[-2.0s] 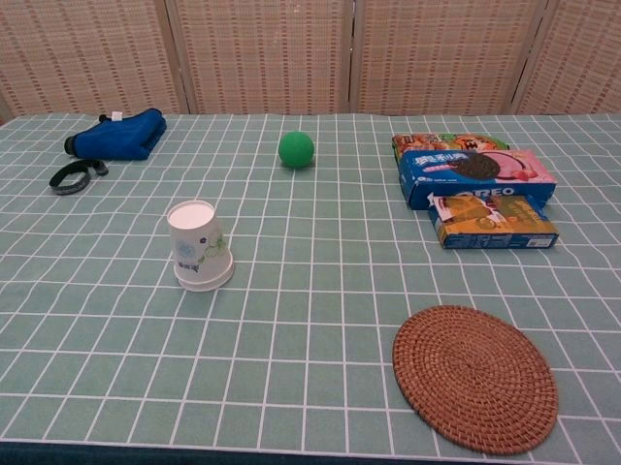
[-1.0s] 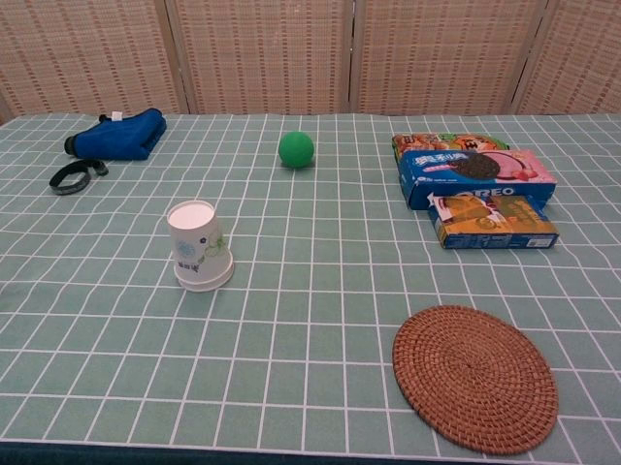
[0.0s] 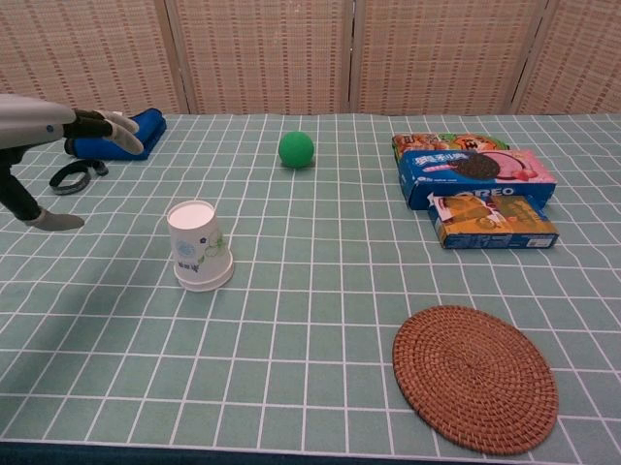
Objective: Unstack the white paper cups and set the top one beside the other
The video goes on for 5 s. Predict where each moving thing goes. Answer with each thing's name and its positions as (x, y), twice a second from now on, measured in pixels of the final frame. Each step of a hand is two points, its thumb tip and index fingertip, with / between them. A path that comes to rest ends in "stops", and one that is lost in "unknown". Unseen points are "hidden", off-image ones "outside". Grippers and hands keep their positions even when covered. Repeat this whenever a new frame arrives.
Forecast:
five-fingered robot hand: (82, 223)/(140, 151) (158, 222)/(209, 167) (168, 232)/(213, 184) (168, 234)/(209, 190) (163, 236)/(203, 195) (162, 240)/(202, 199) (166, 240)/(204, 201) (169, 239)/(205, 201) (171, 236)/(206, 200) (175, 236)/(207, 202) (178, 233)/(208, 201)

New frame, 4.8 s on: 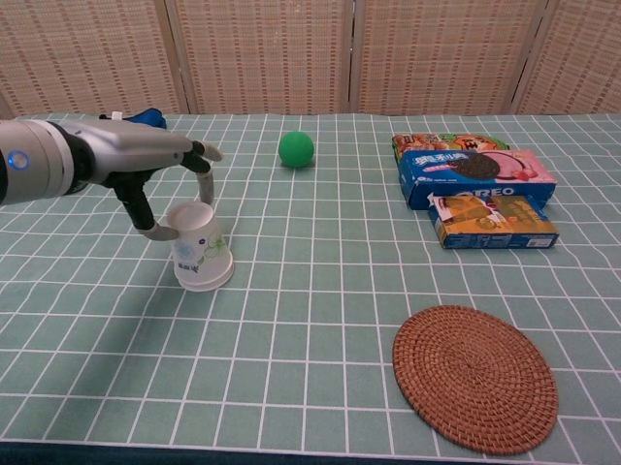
white paper cup: (198, 243) (198, 239) (203, 223) (201, 202) (172, 174) (119, 171) (95, 191) (94, 216) (101, 232) (106, 240) (110, 247)
five-fingered robot hand: (178, 234)/(208, 202) (178, 231)/(208, 198) (184, 215)/(215, 182) (180, 191)/(214, 159) (151, 162)/(187, 128) (94, 159)/(130, 125) (69, 181)/(103, 147) (69, 208)/(99, 174) (76, 224)/(105, 190) (81, 232)/(109, 198) (84, 239)/(111, 206)

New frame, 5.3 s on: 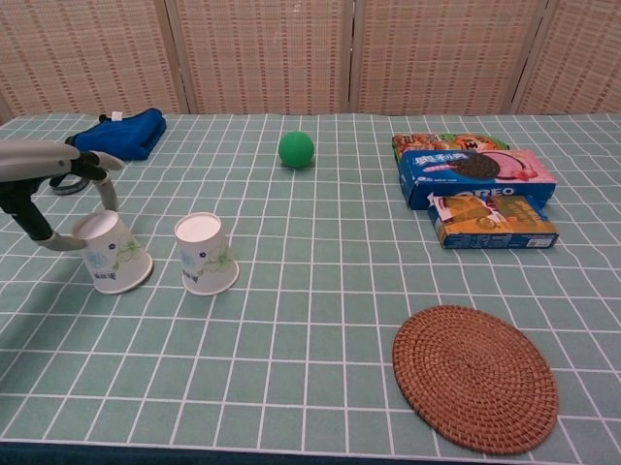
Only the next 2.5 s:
five-fingered robot hand: (85, 244)/(113, 210) (89, 242)/(122, 203) (54, 216)/(100, 159) outside outside outside

